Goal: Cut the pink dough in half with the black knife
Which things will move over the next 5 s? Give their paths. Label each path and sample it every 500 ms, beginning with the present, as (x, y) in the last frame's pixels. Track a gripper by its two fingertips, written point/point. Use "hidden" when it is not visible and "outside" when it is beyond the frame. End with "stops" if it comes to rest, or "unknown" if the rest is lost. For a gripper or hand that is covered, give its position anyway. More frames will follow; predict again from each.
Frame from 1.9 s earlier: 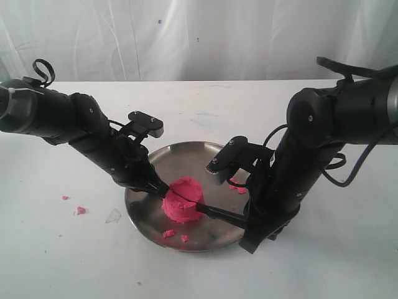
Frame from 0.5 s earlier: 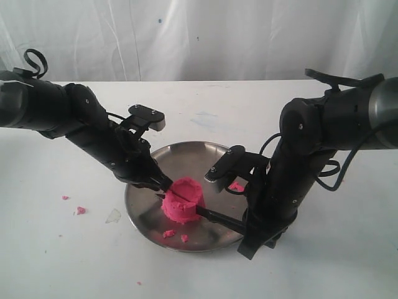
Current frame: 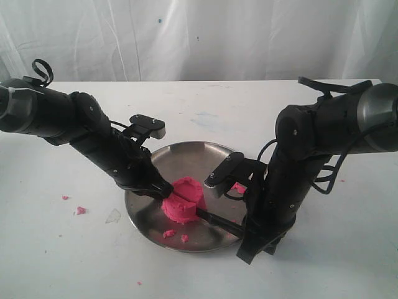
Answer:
black knife: (208, 216) (207, 216) (207, 217) (206, 218) (206, 219) (205, 219) (204, 219) (207, 218) (209, 209) (208, 184) (206, 159)
pink dough half: (179, 207) (179, 207) (179, 208) (179, 208) (178, 209) (177, 210) (177, 210) (173, 216) (169, 221) stops
pink dough half: (188, 194) (188, 194) (188, 194) (188, 194) (188, 194) (188, 194) (188, 194) (189, 193) (192, 192) (198, 188) (204, 184)
robot's left gripper: (160, 197)/(161, 198) (160, 197)/(162, 197) (160, 196)/(162, 197) (160, 197)/(162, 198) (160, 197)/(162, 197) (158, 167)/(159, 168) (142, 109)/(144, 111) (108, 112)/(110, 113) stops
robot's right gripper: (250, 253)/(255, 244) (249, 257)/(254, 248) (248, 260)/(254, 251) (247, 264)/(253, 255) (247, 264)/(253, 255) (247, 265)/(253, 256) (247, 265)/(253, 256) (244, 270)/(250, 262) (257, 253)/(265, 245) (259, 248)/(267, 240) (240, 213)/(248, 206)

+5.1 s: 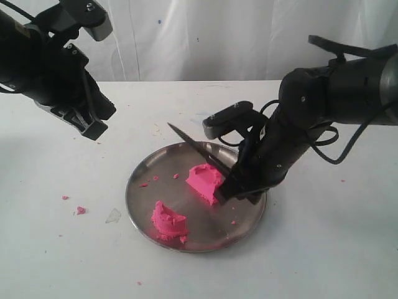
black knife: (206, 156) (229, 151) (233, 153) (228, 163) (225, 173) (225, 179) stops
robot's left gripper: (108, 112)/(110, 113) (108, 112)/(110, 113) (106, 117)/(108, 119) (106, 118)/(108, 120) (106, 118)/(108, 120) (106, 118)/(108, 120) (106, 118)/(108, 120) (106, 118)/(108, 120) (106, 118)/(108, 120) (110, 120)/(112, 120) (110, 120)/(112, 121)
robot's right gripper: (236, 201)/(245, 195) (262, 175)/(272, 171) (253, 197)/(263, 194) (243, 202)/(252, 199) (239, 211)/(248, 208) (237, 212)/(249, 208) (240, 181)/(256, 173) (352, 141)/(354, 141) (392, 106)/(392, 106) outside outside

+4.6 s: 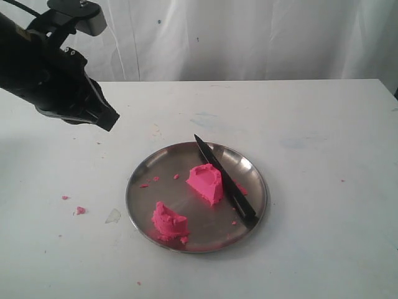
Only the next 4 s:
robot's left gripper: (110, 120)/(112, 121) (110, 119)/(112, 120) (111, 119)/(113, 120) (109, 116)/(111, 117) outside outside outside outside outside

